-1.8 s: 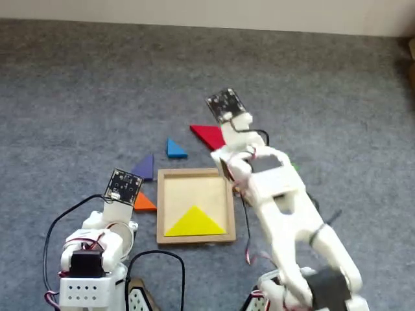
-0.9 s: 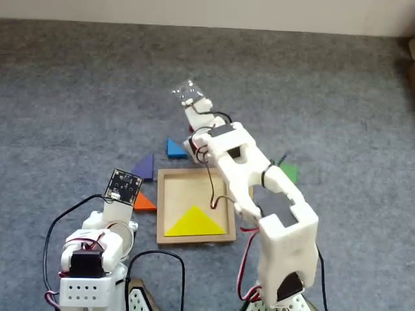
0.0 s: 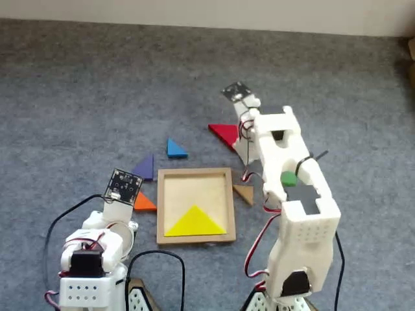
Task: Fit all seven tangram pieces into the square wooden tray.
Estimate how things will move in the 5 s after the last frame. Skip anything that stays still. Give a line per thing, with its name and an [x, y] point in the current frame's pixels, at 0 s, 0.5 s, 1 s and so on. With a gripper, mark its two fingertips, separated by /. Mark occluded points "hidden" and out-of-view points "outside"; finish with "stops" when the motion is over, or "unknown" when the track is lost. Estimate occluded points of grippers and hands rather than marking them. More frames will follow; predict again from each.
large red triangle: [233, 134] [233, 134] [233, 134] [239, 157] [245, 179] [251, 197] [253, 196] [258, 194] [261, 196] [263, 198] [267, 200]
green square: [287, 174] [287, 174] [287, 174] hidden hidden hidden [294, 182] hidden hidden hidden hidden
small tan triangle: [246, 193] [246, 193] [246, 193] [246, 202] [246, 210] [246, 217] stops
right gripper: [247, 158]/[263, 143] [248, 145]/[261, 131] [237, 126]/[252, 117] [249, 150]/[263, 138] [261, 174]/[274, 160] [265, 195]/[278, 180] [243, 204]/[261, 189] [249, 200]/[266, 186] stops

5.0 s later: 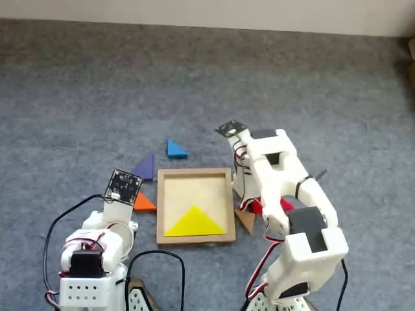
large red triangle: [267, 200] [274, 226] [278, 236] [280, 237] [282, 236] [282, 236] [282, 236] [283, 233] [277, 209] hidden [217, 203]
right gripper: [249, 201]/[265, 185] [259, 198]/[274, 182] [267, 232]/[283, 216] [268, 249]/[286, 229] [268, 249]/[287, 229] [269, 249]/[287, 229] [270, 248]/[287, 229] [270, 244]/[287, 225] [264, 221]/[282, 204] [227, 205]/[248, 195] [207, 203]/[229, 199]

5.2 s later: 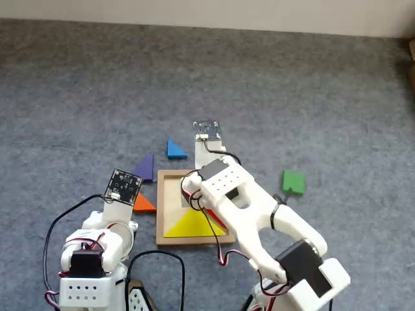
large red triangle: [217, 203] [217, 205] [217, 206] [217, 206] [217, 207] [217, 207] [217, 207] [217, 207] [217, 207] [217, 209] [216, 211]
green square: [294, 182] [294, 182] [294, 182] [293, 182] [293, 182] [289, 178] [283, 172] [269, 170] [223, 185] [199, 194] [191, 199]
right gripper: [201, 203]/[224, 201] [201, 205]/[224, 202] [212, 202]/[236, 200] [239, 193]/[264, 193] [267, 184]/[292, 186] [275, 177]/[300, 179] [271, 170]/[294, 172] [258, 169]/[280, 169] [214, 190]/[233, 180] [190, 201]/[208, 188] [182, 205]/[200, 192]

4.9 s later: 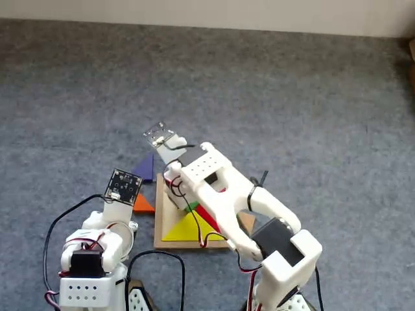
right gripper: [182, 205]/[200, 192] [183, 204]/[202, 190] [181, 200]/[204, 185] [182, 203]/[204, 189] [234, 217]/[255, 206] [239, 228]/[257, 217] [240, 227]/[254, 218] [240, 225]/[253, 217] [231, 217]/[245, 210] [195, 206]/[210, 200] [175, 207]/[190, 202]

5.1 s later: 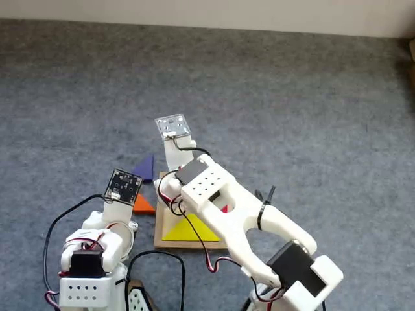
green square: hidden hidden [194, 195] hidden hidden [184, 204] stops
small tan triangle: hidden hidden [172, 204] [172, 222] [170, 223] stops
right gripper: [171, 207]/[186, 202] [165, 213]/[182, 207] [183, 196]/[199, 190] [179, 215]/[194, 208] [187, 210]/[203, 203] [193, 201]/[209, 195] [180, 180]/[196, 171] [169, 169]/[185, 158] [171, 165]/[185, 154] [168, 167]/[183, 155] [164, 165]/[181, 154]

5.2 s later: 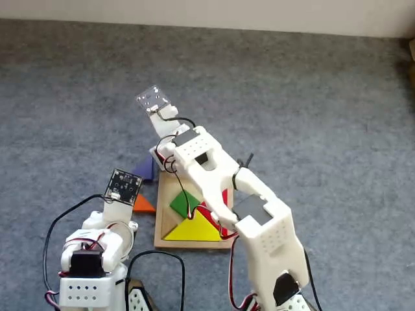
right gripper: [164, 163]/[182, 151] [170, 160]/[184, 149] [181, 167]/[192, 156] [202, 201]/[209, 187] [202, 201]/[209, 187] [204, 199]/[211, 186] [199, 206]/[207, 192] [196, 218]/[203, 203] [206, 226]/[214, 211] [239, 228]/[250, 217] [265, 227]/[278, 222]

